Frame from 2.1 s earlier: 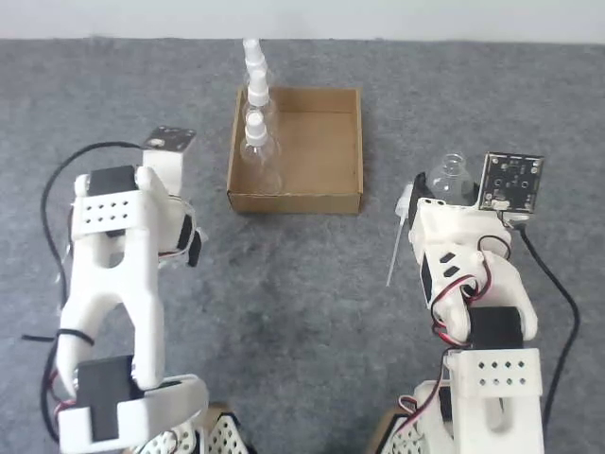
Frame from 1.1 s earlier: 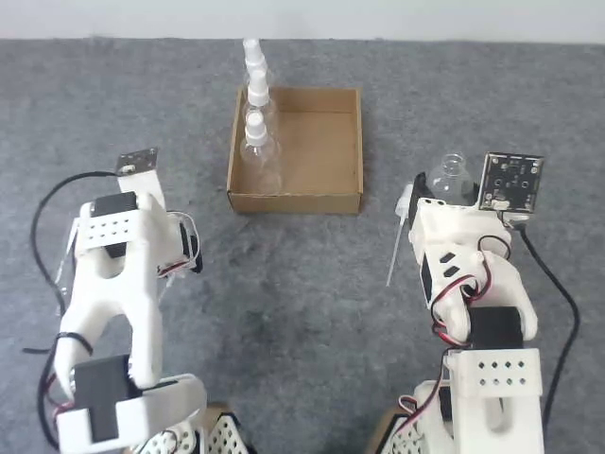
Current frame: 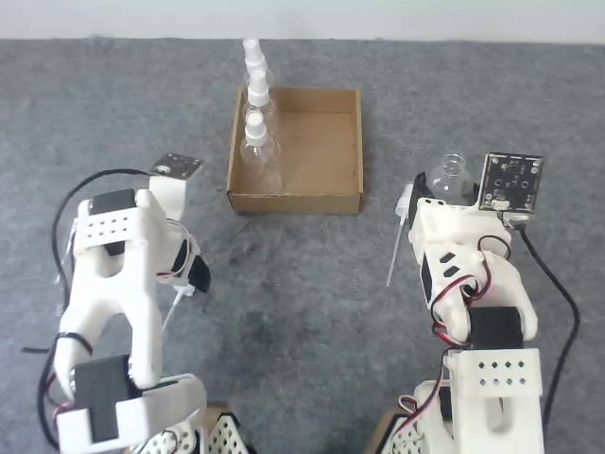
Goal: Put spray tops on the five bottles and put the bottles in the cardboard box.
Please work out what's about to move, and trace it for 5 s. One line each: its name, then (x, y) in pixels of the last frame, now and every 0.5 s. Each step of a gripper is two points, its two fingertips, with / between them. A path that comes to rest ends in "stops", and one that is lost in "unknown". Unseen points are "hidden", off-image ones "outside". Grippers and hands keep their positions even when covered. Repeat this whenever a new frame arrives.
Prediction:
clear plastic bottle: (449, 192) (449, 192) (449, 192) (445, 193) (442, 194) (441, 194) (441, 194) (441, 194) (441, 194) (434, 201) (408, 210)
white spray top with tube: (181, 293) (181, 293) (181, 293) (173, 284) (165, 269) (154, 260) (139, 258) hidden hidden hidden (130, 222)
left gripper: (164, 280)/(205, 291) (164, 276)/(204, 290) (168, 278)/(201, 291) (168, 277)/(191, 286) (163, 265)/(183, 271) (154, 252)/(177, 258) (144, 238)/(171, 246) (136, 217)/(165, 225) (134, 215)/(167, 224) (127, 213)/(161, 219) (118, 206)/(150, 204)
right gripper: (422, 172)/(475, 182) (422, 172)/(475, 182) (422, 172)/(475, 182) (418, 175)/(471, 184) (415, 176)/(468, 184) (413, 176)/(467, 184) (413, 176)/(467, 184) (413, 176)/(467, 184) (413, 176)/(467, 184) (406, 183)/(459, 189) (379, 194)/(430, 192)

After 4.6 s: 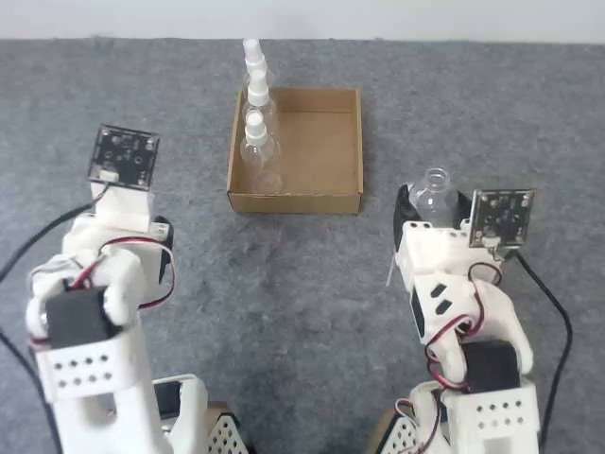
clear plastic bottle: (432, 203) (402, 211) (364, 229) (328, 252) (307, 268) (302, 272) stops
white spray top with tube: hidden (130, 222) (137, 215) (164, 209) (164, 204) (161, 205) (157, 209) (182, 215) (195, 220) (193, 225) (190, 228)
left gripper: (126, 213)/(160, 218) (115, 204)/(148, 200) (116, 199)/(153, 189) (136, 195)/(179, 183) (129, 196)/(176, 177) (124, 198)/(173, 177) (117, 204)/(170, 181) (146, 207)/(198, 188) (161, 211)/(212, 194) (157, 216)/(211, 200) (152, 219)/(208, 204)
right gripper: (405, 184)/(458, 190) (372, 196)/(423, 192) (332, 222)/(379, 207) (295, 248)/(335, 225) (275, 266)/(306, 237) (268, 269)/(298, 238) (263, 270)/(289, 240) stops

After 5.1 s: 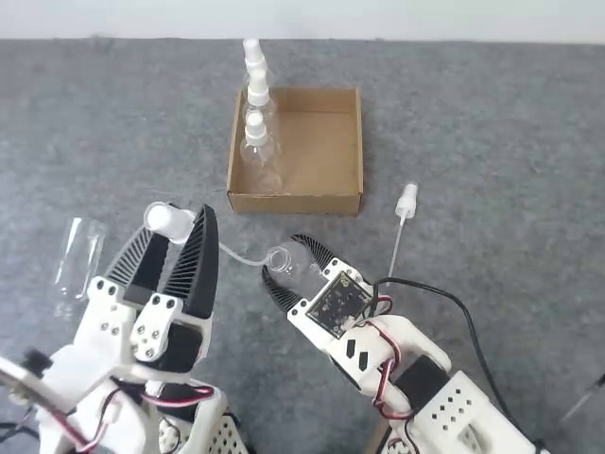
clear plastic bottle: (301, 270) (301, 270) (301, 270) (306, 265) (309, 263) (311, 262) (313, 261) (314, 261) stops
white spray top with tube: (189, 229) (212, 229) (258, 238) (271, 243) (275, 245) (279, 248) (282, 250) (284, 250) (285, 250) (286, 250) (289, 247)
left gripper: (151, 219)/(207, 204) (179, 214)/(228, 202) (235, 215)/(278, 219) (250, 219)/(288, 225) (246, 218)/(282, 225) (242, 217)/(275, 224) (242, 216)/(271, 225) (255, 220)/(277, 228) (261, 220)/(284, 230) (263, 223)/(294, 237) (241, 231)/(289, 247)
right gripper: (264, 266)/(290, 236) (264, 266)/(290, 236) (264, 266)/(289, 236) (269, 263)/(297, 233) (271, 263)/(299, 231) (272, 263)/(300, 230) (273, 263)/(302, 229) (274, 263)/(302, 229) (275, 263)/(303, 229) stops

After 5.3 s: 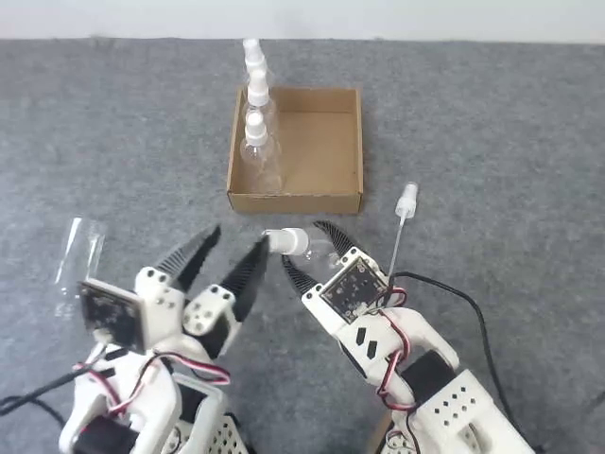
clear plastic bottle: (322, 254) (357, 228) (384, 210) (389, 201) (365, 209) (338, 217) (321, 222) (333, 224) (336, 224) (346, 220) (355, 213)
white spray top with tube: (296, 242) (345, 201) (388, 181) (416, 178) (405, 204) (381, 233) (366, 251) (365, 246) (363, 245) (370, 242) (376, 233)
left gripper: (219, 225)/(267, 236) (201, 216)/(251, 219) (236, 218)/(282, 229) (274, 227)/(317, 250) (278, 224)/(319, 248) (277, 220)/(316, 245) (276, 217)/(314, 243) (257, 204)/(300, 223) (249, 201)/(291, 217) (223, 202)/(263, 211) (193, 203)/(231, 204)
right gripper: (283, 254)/(313, 222) (322, 207)/(365, 193) (357, 184)/(403, 182) (374, 173)/(424, 180) (356, 190)/(405, 189) (328, 207)/(367, 195) (310, 218)/(343, 198) (317, 216)/(352, 197) (318, 216)/(353, 197) (326, 212)/(361, 193) (332, 202)/(369, 186)

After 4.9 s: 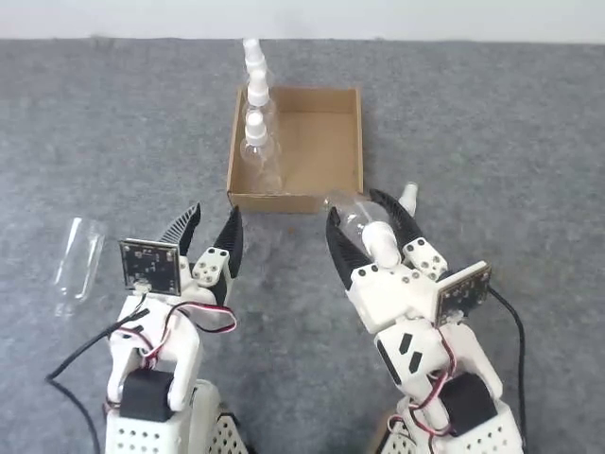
clear plastic bottle: (355, 217) (353, 197) (339, 172) (336, 146) (326, 124) (320, 111) (321, 109) (324, 113) stops
white spray top with tube: (377, 239) (370, 210) (347, 172) (340, 137) (327, 108) (320, 92) (322, 89) (324, 92) stops
left gripper: (199, 202)/(236, 205) (171, 204)/(208, 201) (160, 205)/(197, 200) stops
right gripper: (334, 207)/(370, 190) (326, 182)/(366, 167) (308, 156)/(347, 143) (311, 127)/(353, 119) (305, 105)/(346, 99) (299, 93)/(340, 88) (302, 93)/(342, 88) (305, 97)/(345, 92) (305, 101)/(345, 95) (304, 104)/(345, 98) (302, 107)/(344, 100)

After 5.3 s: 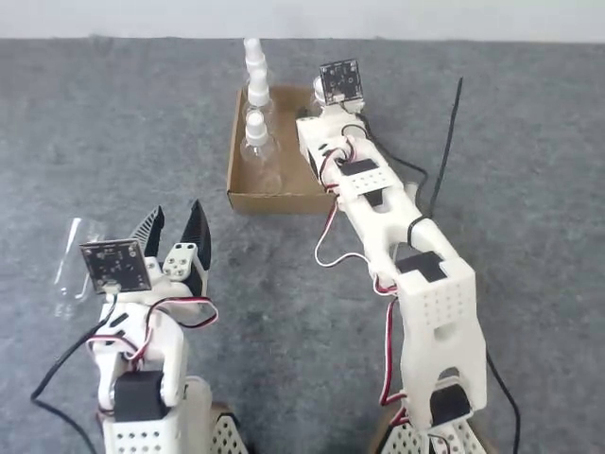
clear plastic bottle: (323, 116) (320, 114) (318, 111) (317, 106) (320, 103) hidden hidden hidden (336, 111) stops
white spray top with tube: (323, 96) (320, 92) (317, 85) (315, 78) (320, 74) hidden hidden hidden (337, 83) stops
cardboard box: (296, 150) (296, 150) (296, 150) (296, 150) (297, 151) (304, 154) stops
capped clear spray bottle: (261, 115) (261, 115) (261, 115) (261, 115) (263, 115) (272, 115) (277, 115) stops
capped clear spray bottle: (258, 83) (258, 83) (258, 83) (258, 83) (260, 83) (271, 83) (278, 83) stops
left gripper: (160, 205)/(197, 200) (160, 205)/(197, 200) (160, 205)/(198, 200) (160, 205)/(198, 200) (160, 205)/(198, 200) (160, 205)/(198, 200) (160, 205)/(198, 200) (160, 205)/(198, 200) (160, 205)/(198, 200) (133, 212)/(174, 204) (77, 236)/(119, 223)
right gripper: (302, 109)/(344, 101) (300, 110)/(343, 102) (299, 111)/(343, 102) (299, 112)/(346, 103) (299, 121)/(353, 110) (302, 133)/(359, 119) (308, 139)/(365, 124) (317, 137)/(372, 123) (330, 131)/(386, 119) (299, 155)/(354, 131) (298, 157)/(354, 133)

